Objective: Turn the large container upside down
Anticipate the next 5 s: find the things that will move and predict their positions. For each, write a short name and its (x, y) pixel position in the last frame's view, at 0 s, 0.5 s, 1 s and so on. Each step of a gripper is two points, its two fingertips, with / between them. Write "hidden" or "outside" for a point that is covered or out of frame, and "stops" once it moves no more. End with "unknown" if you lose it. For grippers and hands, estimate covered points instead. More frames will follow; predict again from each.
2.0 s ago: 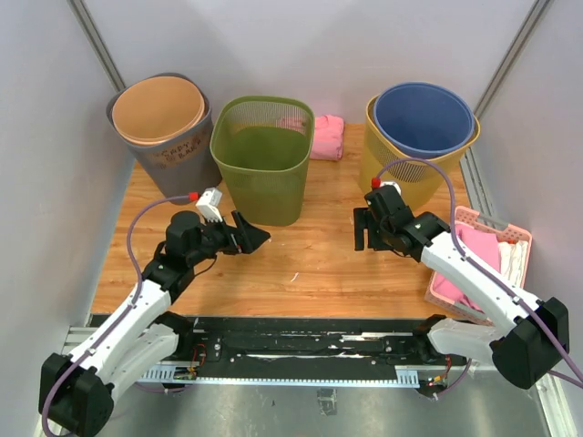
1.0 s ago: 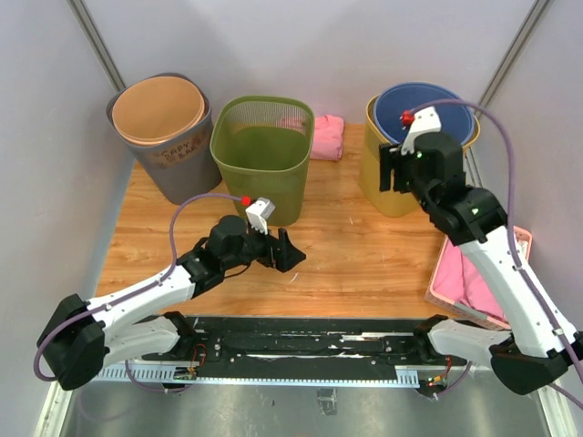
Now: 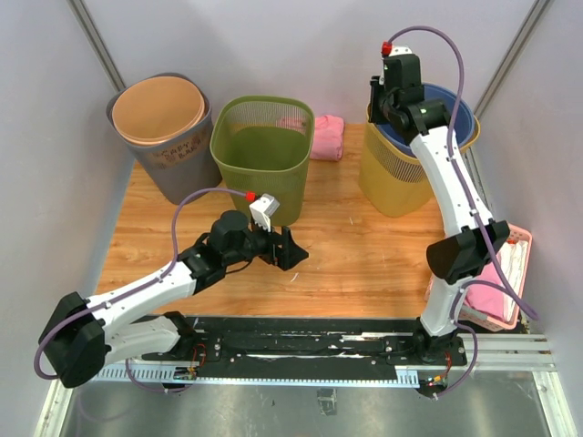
blue plastic bucket: (416, 139) (420, 139) (437, 124) (444, 109) (433, 97) (389, 192) (412, 213) (417, 206) (380, 216) (338, 230) (323, 236)
yellow slotted bin: (414, 150) (417, 150) (418, 152) (417, 154) (415, 155) (414, 151) (418, 143) (424, 136) stops
green slotted bin: (263, 157) (263, 157) (263, 157) (263, 157) (263, 157) (263, 157) (262, 152) (260, 141) stops
robot's left gripper: (286, 240)/(308, 253) (283, 241)/(305, 254) (282, 238)/(304, 251) (285, 222)/(308, 236) (280, 206)/(306, 218) (277, 204)/(305, 213) (272, 194)/(299, 198) (256, 175)/(284, 175) (248, 181)/(275, 183) (234, 213)/(259, 214) (243, 239)/(264, 236)
robot's right gripper: (374, 112)/(383, 111) (379, 115)/(383, 115) (387, 113)/(389, 113) (442, 70)/(444, 69) (444, 88)/(446, 87) (398, 181)/(399, 180) (398, 208)/(399, 208) (400, 203)/(401, 203) (381, 204)/(382, 204) (357, 203)/(358, 203) (355, 213)/(355, 214)

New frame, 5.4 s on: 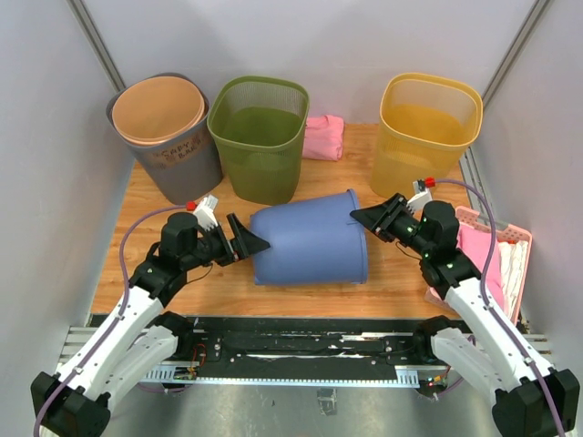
blue plastic bucket: (312, 240) (316, 238) (318, 236) (319, 236) (320, 232) (303, 238) (309, 269) (325, 319) (336, 308) (333, 281) (330, 254)
robot's left gripper: (249, 251)/(268, 243) (256, 244)/(271, 237) (258, 234)/(275, 226) (259, 231)/(274, 221) (264, 219)/(276, 211) (269, 192)/(275, 190) (282, 196)/(288, 195) (279, 195)/(289, 195) (261, 198)/(278, 213) (259, 252)/(269, 272) (268, 260)/(276, 278)
robot's right gripper: (353, 213)/(356, 216) (356, 214)/(360, 217) (353, 213)/(357, 216) (353, 216)/(356, 219) (359, 206)/(362, 211) (355, 214)/(362, 226) (355, 235)/(365, 249) (366, 227)/(382, 235) (367, 237)/(382, 223) (336, 255)/(349, 238) (344, 217)/(366, 207)

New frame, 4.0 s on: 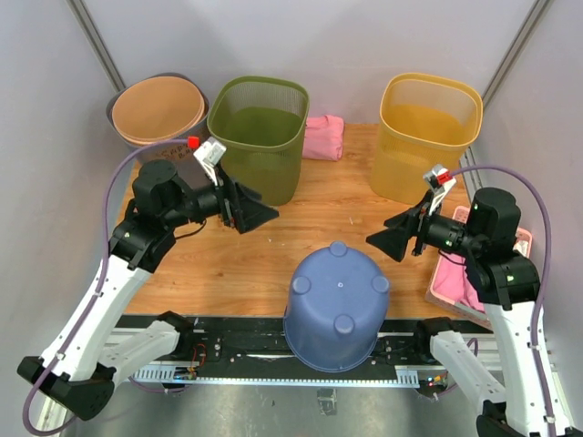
blue plastic bucket: (336, 308) (333, 281) (330, 254) (329, 235) (329, 231) (329, 231) (347, 220) (379, 199) (411, 179) (415, 176) (415, 173)
yellow slotted bin: (424, 136) (424, 136) (424, 136) (424, 136) (424, 136) (424, 136) (433, 128) (447, 112) (461, 96) (451, 119) (420, 184)
green slotted bin: (260, 138) (260, 138) (260, 138) (260, 138) (260, 138) (260, 138) (262, 137) (265, 134) stops
robot's left gripper: (261, 197)/(278, 211) (259, 251)/(269, 271) (268, 260)/(276, 278) (277, 247)/(285, 263) (281, 240)/(292, 252) (289, 244)/(301, 256) (303, 243)/(317, 253) (332, 223)/(347, 228) (378, 186)/(394, 186) (351, 221)/(366, 224) (303, 234)/(323, 243)
robot's right gripper: (367, 236)/(383, 222) (336, 256)/(349, 239) (343, 218)/(365, 208) (352, 178)/(381, 177) (391, 126)/(424, 127) (378, 118)/(393, 115) (389, 124)/(390, 124) (457, 78)/(460, 77) (439, 110)/(441, 109) (445, 144)/(447, 143) (408, 192)/(409, 191)

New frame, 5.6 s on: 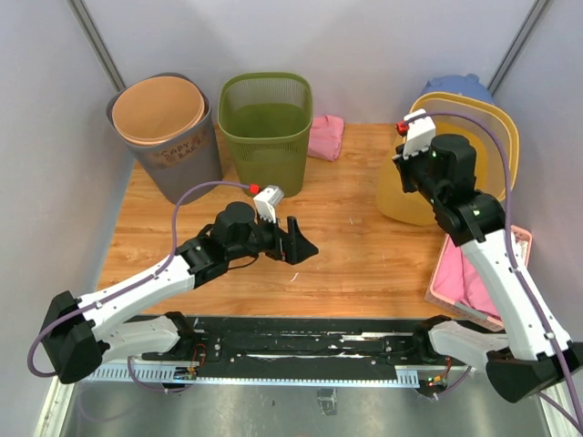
yellow slotted bin: (446, 160) (398, 177) (346, 199) (315, 216) (318, 218) (323, 214) (324, 216) (312, 230) (303, 241) (320, 252) (322, 253)
robot's left gripper: (294, 240)/(317, 248) (256, 233)/(282, 232) (238, 232)/(263, 226) (239, 230)/(266, 224) (245, 223)/(267, 216) (262, 219)/(279, 214) (264, 207)/(278, 200) (272, 171)/(282, 172) (309, 192)/(311, 199) (315, 201)/(319, 206) (315, 197)/(321, 204)
robot's right gripper: (400, 163)/(402, 162) (371, 175)/(372, 175) (348, 187)/(348, 187) (359, 206)/(366, 210) (364, 209)/(372, 214) (371, 210)/(374, 212) (374, 202)/(376, 204) (371, 203)/(373, 206) (364, 231)/(368, 240) (374, 223)/(387, 236) (391, 202)/(410, 209)

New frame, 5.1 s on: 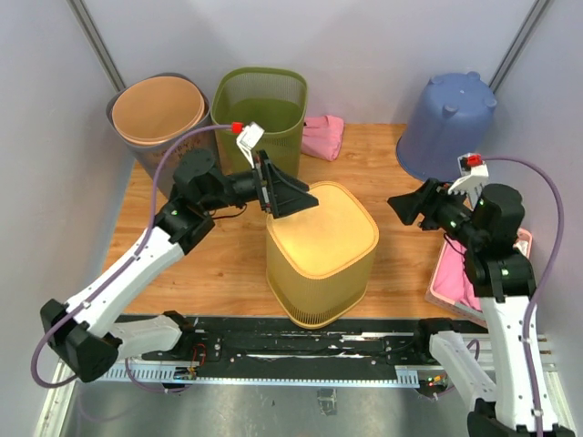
yellow slotted bin: (322, 253) (321, 252) (324, 248) (343, 236) (341, 250) (359, 231) (377, 213) (386, 192) (380, 155) stops
robot's left gripper: (308, 189)/(318, 200) (271, 222)/(284, 245) (269, 227)/(284, 248) (286, 245)/(294, 262) (296, 262)/(299, 277) (317, 240)/(324, 246) (342, 184)/(357, 186) (273, 159)/(301, 171) (269, 147)/(302, 158) (288, 96)/(323, 108) (303, 131)/(313, 135)
robot's right gripper: (389, 198)/(408, 199) (355, 216)/(368, 210) (365, 193)/(382, 193) (392, 175)/(411, 178) (371, 189)/(393, 190) (421, 189)/(453, 190) (415, 225)/(442, 220) (377, 218)/(398, 219) (371, 177)/(393, 181) (402, 208)/(428, 211) (407, 217)/(433, 220)

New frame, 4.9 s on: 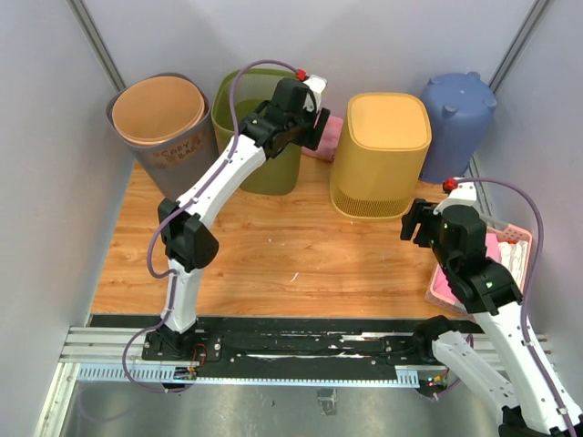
green slotted bin: (261, 130) (269, 152) (258, 198) (287, 226) (302, 239) (314, 243) (322, 245) (319, 240) (335, 235) (350, 236) (355, 237)
robot's left gripper: (298, 128)/(319, 137) (311, 148)/(312, 149) (283, 187)/(285, 187) (282, 215)/(283, 216) (277, 220)/(278, 220) (265, 230)/(281, 232) (261, 218)/(275, 220) (263, 214)/(273, 215) (271, 213)/(287, 214) (283, 236)/(299, 238) (284, 222)/(304, 224)
robot's right gripper: (406, 216)/(432, 219) (406, 217)/(432, 220) (375, 223)/(396, 227) (365, 225)/(377, 237) (370, 233)/(381, 247) (387, 238)/(404, 250) (377, 243)/(388, 253) (382, 241)/(384, 243) (388, 215)/(390, 215) (374, 197)/(377, 198) (366, 199)/(373, 201)

